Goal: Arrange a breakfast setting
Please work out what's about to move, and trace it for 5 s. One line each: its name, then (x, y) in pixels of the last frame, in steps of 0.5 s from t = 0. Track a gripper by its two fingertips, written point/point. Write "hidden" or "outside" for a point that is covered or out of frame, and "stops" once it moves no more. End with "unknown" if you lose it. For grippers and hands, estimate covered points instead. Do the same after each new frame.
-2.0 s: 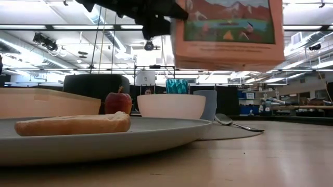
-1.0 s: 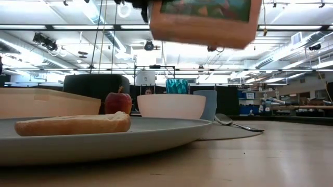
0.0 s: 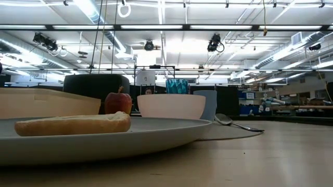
orange cereal box: hidden hidden hidden hidden hidden hidden (234, 25) (226, 37) (216, 38) (205, 39) (194, 41)
robot's left gripper: outside outside outside outside outside (118, 33)/(120, 28) (106, 52)/(109, 52) (105, 65)/(108, 67) (96, 68)/(97, 72) (89, 68)/(88, 73) (84, 62)/(82, 66)
robot's right gripper: outside outside outside outside outside outside (275, 1)/(266, 15) (264, 12)/(256, 21) (247, 9)/(241, 17) (234, 8)/(230, 16) (218, 10)/(216, 18)

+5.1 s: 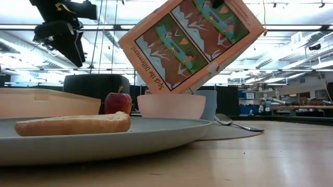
orange cereal box: (191, 41) (209, 39) (200, 36) (205, 35) (210, 33) (226, 27) (236, 32) (241, 25) (245, 17) (248, 10) (238, 4)
robot's left gripper: (84, 61)/(82, 66) (92, 58)/(88, 63) (99, 58)/(96, 64) (100, 59)/(97, 65) (96, 50)/(94, 52) (94, 23)/(90, 18) (107, 13)/(103, 4) (107, 23)/(96, 9) (106, 11)/outside (155, 3)/outside outside
robot's right gripper: (215, 8)/(214, 16) (231, 2)/(230, 11) outside/(221, 8) (230, 6)/(230, 15) outside/(232, 3) outside/(253, 4) (273, 10)/(265, 23) (281, 18)/(272, 30) (272, 3)/(263, 16) outside outside

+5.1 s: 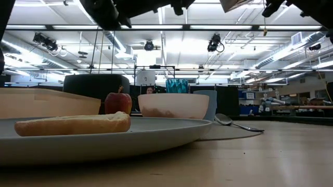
orange cereal box: (235, 4) (234, 6) (230, 9) (208, 8) (193, 10) (206, 22) (203, 25) (220, 27) (256, 50) (266, 73) (265, 76)
robot's left gripper: outside outside outside outside outside (186, 2)/(186, 2) outside (145, 9)/(144, 5) (119, 17)/(114, 9) outside (111, 2)/outside
robot's right gripper: outside outside outside outside/(225, 4) outside outside outside outside (252, 28)/(253, 28) (263, 61)/(264, 61) (255, 61)/(263, 61)

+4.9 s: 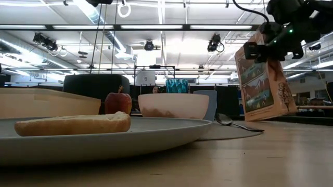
robot's left gripper: (111, 2)/outside (109, 4)/outside (110, 4)/outside outside (122, 1)/outside (131, 25)/(121, 16) (106, 18)/(98, 8) (95, 32)/(88, 25) (84, 37)/(77, 30) (90, 48)/(85, 42) (88, 45)/(82, 41)
robot's right gripper: (255, 62)/(261, 62) (253, 47)/(264, 46) (254, 17)/(267, 18) outside outside (199, 5)/(199, 5) outside (264, 25)/(263, 25) (262, 29)/(262, 29) (262, 41)/(262, 41) (258, 46)/(258, 46)

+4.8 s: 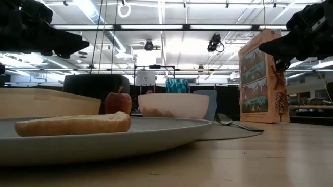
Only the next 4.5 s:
robot's left gripper: (89, 44)/(82, 39) (80, 40)/(77, 38) (84, 44)/(83, 43) stops

